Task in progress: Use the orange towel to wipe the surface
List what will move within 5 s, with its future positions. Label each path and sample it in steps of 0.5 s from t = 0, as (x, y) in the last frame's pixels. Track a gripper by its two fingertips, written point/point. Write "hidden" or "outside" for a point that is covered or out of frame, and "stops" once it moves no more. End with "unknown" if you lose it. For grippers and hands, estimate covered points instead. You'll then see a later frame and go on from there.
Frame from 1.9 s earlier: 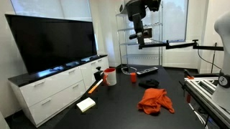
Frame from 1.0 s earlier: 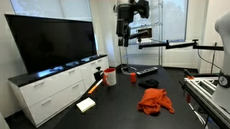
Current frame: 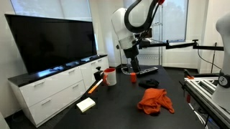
orange towel: (155, 101) (155, 101) (155, 101) (155, 101) (155, 101) (154, 101) (151, 101) (143, 98) (133, 93) (139, 97) (149, 99)
gripper: (138, 71)/(139, 77) (139, 72)/(142, 79) (149, 80)/(158, 86) (143, 84)/(156, 90) (144, 89)/(158, 95) (146, 91)/(159, 96) (149, 96)/(153, 97) (139, 90)/(140, 91) (133, 86)/(133, 87) (136, 92)/(137, 92) (147, 95)/(148, 96)

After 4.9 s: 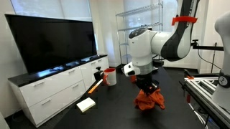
orange towel: (149, 99) (150, 101) (137, 98) (118, 92) (114, 91) (118, 95) (123, 98) (124, 98) (119, 97) (111, 97) (117, 104)
gripper: (146, 95)/(147, 95) (147, 96)/(149, 97) (136, 91)/(136, 91) (120, 85)/(120, 86) (115, 84)/(115, 84) (119, 90)/(119, 90) (125, 95)/(126, 96) (127, 94)/(127, 94) (119, 86)/(119, 86) (112, 88)/(113, 88) (117, 98)/(118, 99)

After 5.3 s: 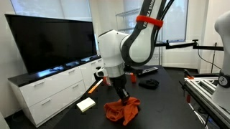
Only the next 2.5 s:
orange towel: (122, 110) (132, 108) (136, 103) (136, 102) stops
gripper: (124, 103)/(124, 104) (132, 102)/(133, 102) (136, 98)/(137, 99) (135, 97)/(136, 98) (122, 76)/(127, 81) (114, 43)/(115, 43)

